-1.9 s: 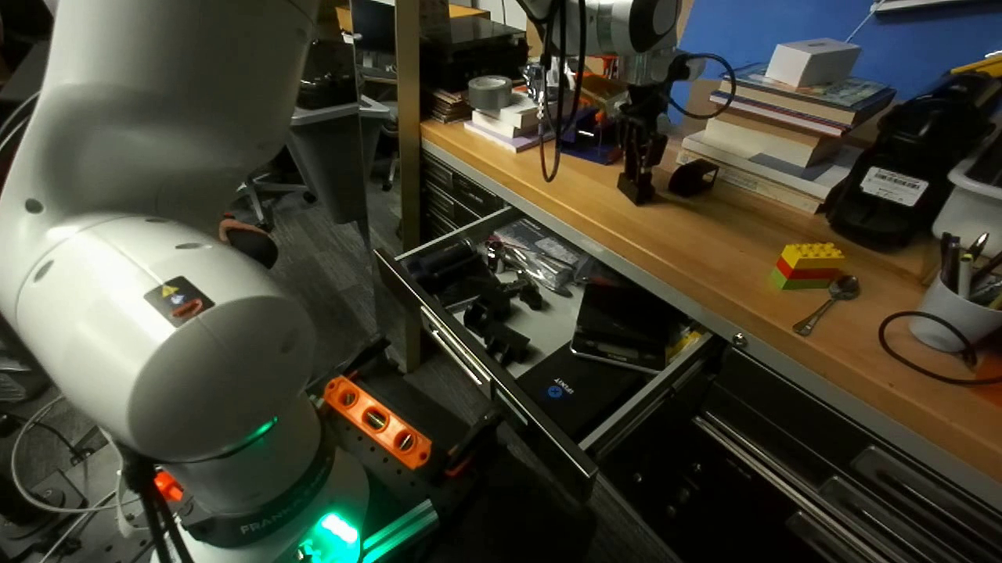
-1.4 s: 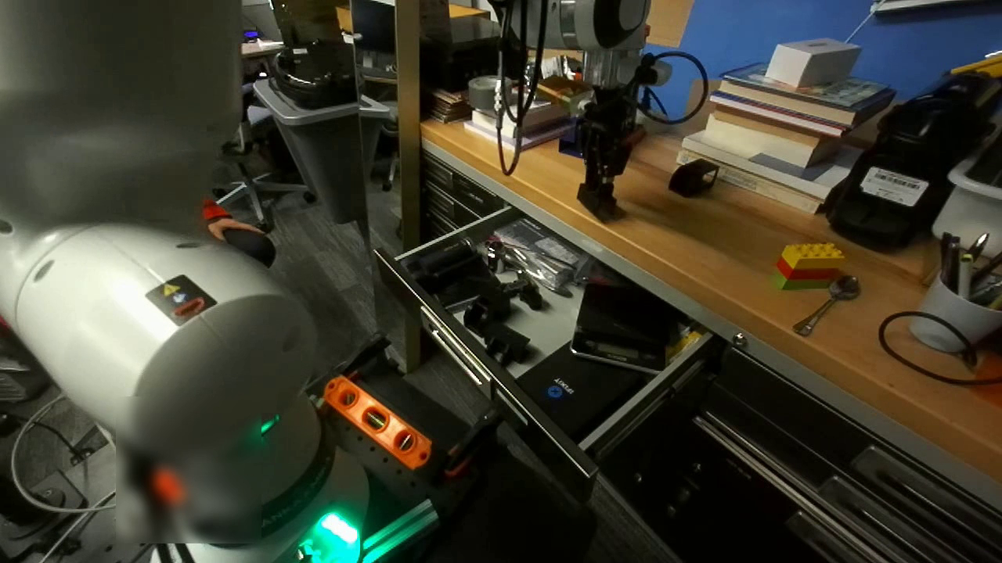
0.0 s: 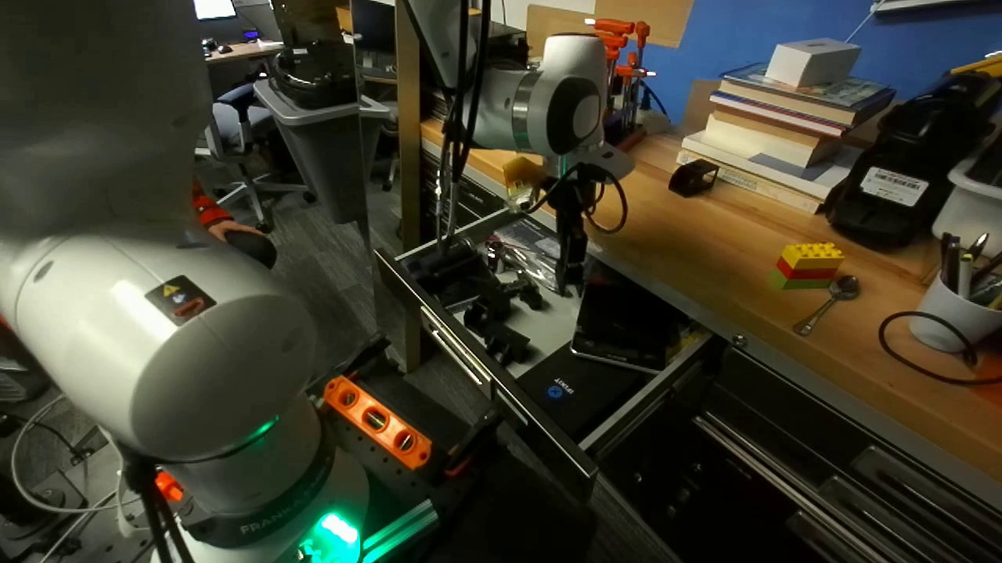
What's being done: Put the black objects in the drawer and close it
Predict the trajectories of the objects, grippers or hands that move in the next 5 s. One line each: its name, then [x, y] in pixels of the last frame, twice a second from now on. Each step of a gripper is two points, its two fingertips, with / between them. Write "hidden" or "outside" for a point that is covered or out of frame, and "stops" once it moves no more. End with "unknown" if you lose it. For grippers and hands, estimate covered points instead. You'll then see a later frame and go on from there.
small black block: [568, 277] [576, 295] [573, 292] [559, 301] stops
gripper: [571, 275]/[567, 262] [577, 295]/[574, 282] [574, 290]/[572, 276] [557, 299]/[557, 285] [557, 303]/[558, 288] [564, 296]/[565, 269] [584, 235]/[578, 213] [631, 181]/[614, 163] [682, 169]/[652, 152] [695, 181]/[663, 162] [700, 178]/[667, 160]

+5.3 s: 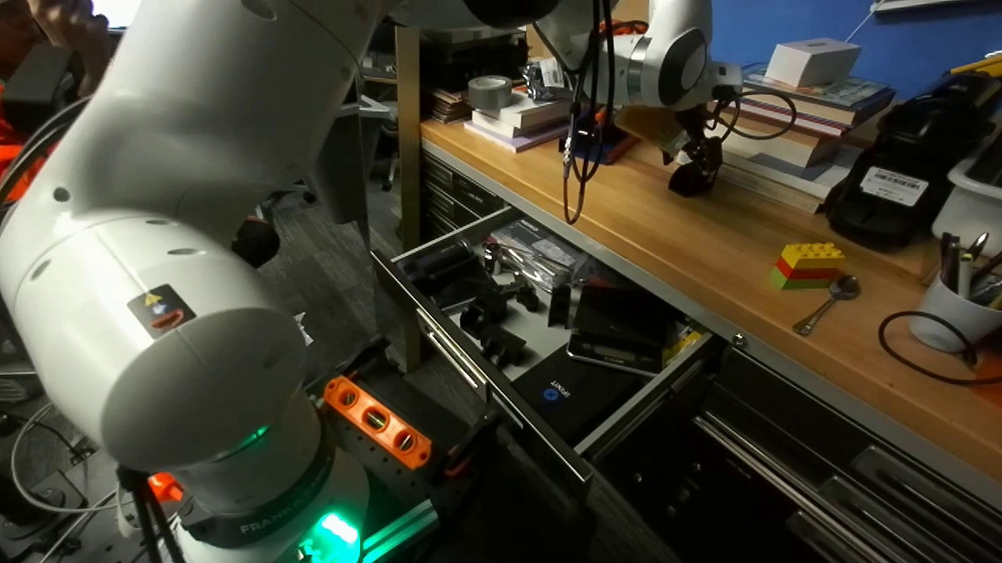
black rounded bracket: [694, 178] [691, 177] [677, 179] [650, 191] [615, 211] [581, 230] [562, 261] [550, 293] [543, 315] stops
gripper: [703, 181]/[670, 164] [701, 183]/[681, 174] [694, 185]/[677, 177] [657, 184]/[640, 175] [620, 196]/[604, 187] [588, 232]/[575, 221] [569, 272]/[560, 258] [556, 308]/[550, 293] [546, 327]/[541, 312] [543, 336]/[538, 319] [549, 330]/[544, 312]

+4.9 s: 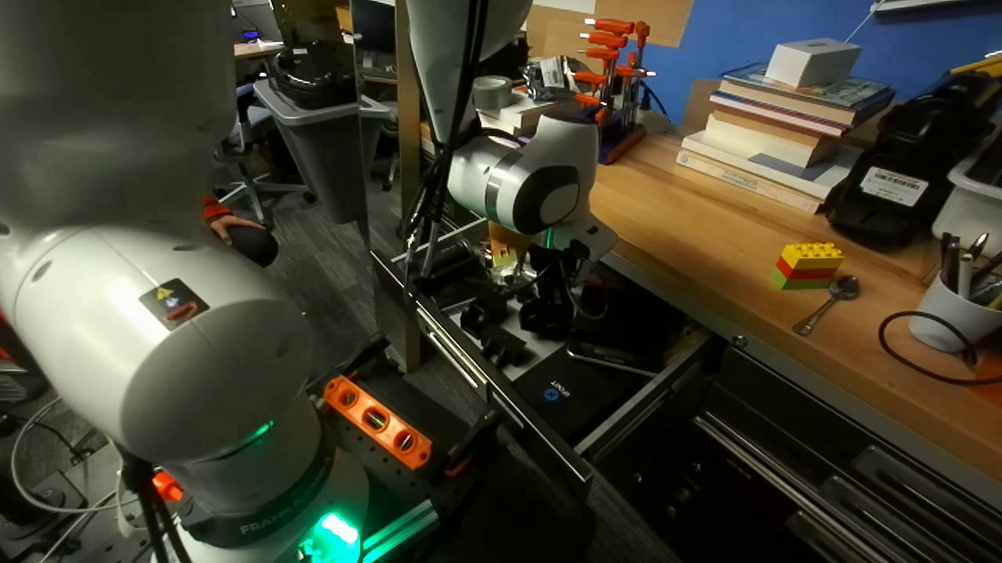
small black block: [561, 303] [565, 300] [565, 300] [564, 299] [564, 299] [564, 299] [567, 296] [582, 287] hidden hidden hidden
black rounded bracket: [546, 319] [549, 318] [548, 321] [546, 322] [546, 322] [547, 322] [550, 320] [565, 309] [587, 296] [607, 286] [612, 283]
black metal drawer: [535, 339] [539, 336] [539, 336] [537, 338] [537, 338] [537, 338] [541, 335] [554, 328] [570, 317] [585, 307] [589, 304]
gripper: [548, 331]/[543, 313] [552, 330]/[547, 309] [553, 334]/[545, 301] [547, 316]/[547, 288] [497, 322]/[515, 300] [456, 344]/[483, 323] [452, 345]/[481, 320] [470, 340]/[497, 310] [499, 314]/[520, 282] [511, 298]/[527, 265] [534, 306]/[545, 272]

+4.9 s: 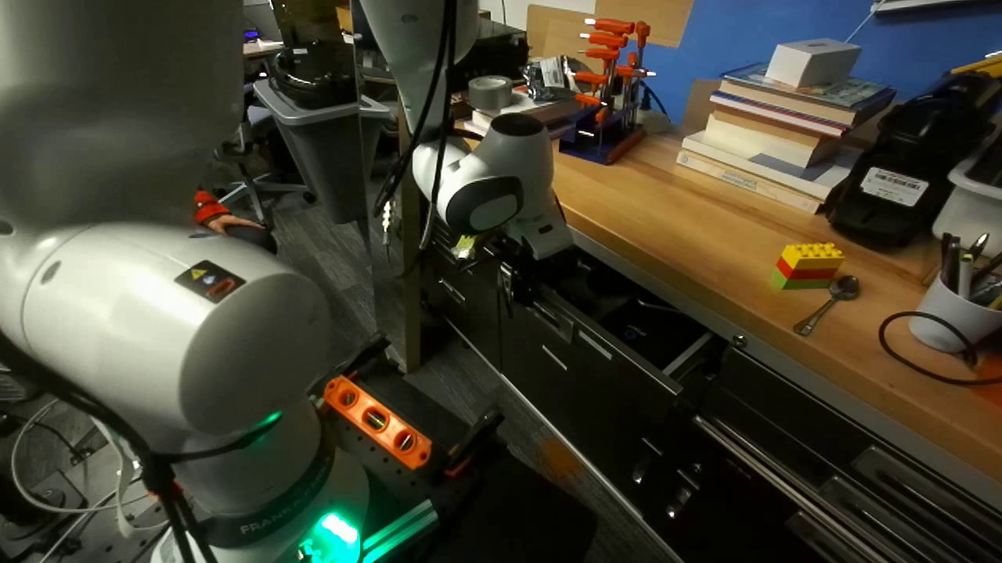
black metal drawer: [589, 305] [592, 302] [592, 302] [592, 302] [592, 302] [592, 302] [598, 298] [606, 293] stops
gripper: [527, 304]/[539, 270] [549, 294]/[557, 260] [550, 273]/[564, 245] [509, 273]/[539, 262] [478, 306]/[507, 307] [479, 340]/[497, 333] [504, 339]/[520, 320] [519, 320]/[539, 295] [516, 309]/[536, 282] [535, 323]/[554, 298] [549, 333]/[562, 308]

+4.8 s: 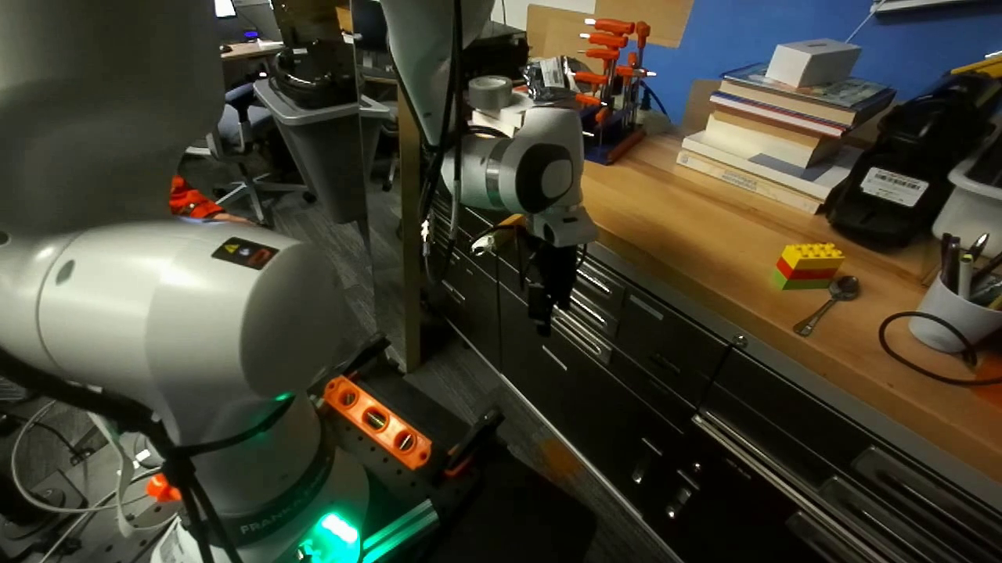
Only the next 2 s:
gripper: [545, 334]/[562, 309] [562, 318]/[560, 293] [575, 260]/[548, 240] [542, 180]/[489, 169] [533, 176]/[464, 163]

